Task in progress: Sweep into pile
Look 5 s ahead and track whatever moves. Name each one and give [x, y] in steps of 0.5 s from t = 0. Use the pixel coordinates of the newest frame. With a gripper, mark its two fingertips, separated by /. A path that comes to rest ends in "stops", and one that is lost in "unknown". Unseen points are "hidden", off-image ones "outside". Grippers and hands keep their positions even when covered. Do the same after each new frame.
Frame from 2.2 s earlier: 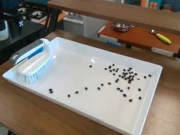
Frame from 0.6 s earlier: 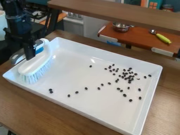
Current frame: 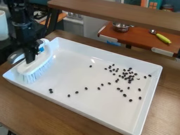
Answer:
white scrub brush with grey handle: [33, 61] [36, 64] [49, 71] [65, 78] [86, 85] [111, 95] [107, 90] [94, 81] [69, 68] [56, 60] [68, 63]
black beans: [118, 80] [118, 80] [118, 80] [119, 80] [121, 82] [125, 85] [127, 87] [128, 89] stops
black robot gripper: [30, 63]/[22, 57] [33, 67]/[26, 61] [46, 75]/[38, 69] [63, 82]/[53, 75] [86, 90]/[73, 84] [114, 101]/[99, 95] [110, 93]/[94, 87] [95, 81]/[80, 75] [69, 68]/[57, 63] [55, 62]/[44, 57] [68, 66]/[57, 60]

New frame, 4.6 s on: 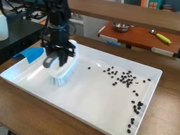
white scrub brush with grey handle: [62, 63] [70, 63] [77, 62] [98, 68] [106, 72] [115, 72] [121, 73] [126, 75] [128, 79] [129, 84] [125, 81]
black beans: [128, 89] [128, 89] [128, 89] [129, 90] [131, 90] [134, 91] [137, 93] [139, 94] [140, 98] [140, 102] [139, 105]
black robot gripper: [62, 66]/[50, 61] [70, 66]/[59, 60] [79, 65]/[68, 60] [99, 72]/[88, 67] [107, 75]/[95, 69] [114, 75]/[103, 69] [119, 77]/[109, 70] [122, 78]/[113, 70] [123, 82]/[114, 73] [123, 87]/[115, 78] [119, 84]/[110, 75]

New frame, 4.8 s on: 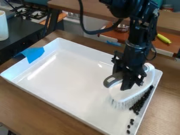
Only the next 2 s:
white scrub brush with grey handle: [130, 87] [118, 72] [105, 57] [61, 40] [36, 49]
black beans: [140, 104] [138, 106] [136, 107] stops
black robot gripper: [123, 90]/[116, 81] [113, 74]/[103, 67] [103, 58]/[90, 52] [56, 39]/[45, 34] [31, 49]/[23, 44]

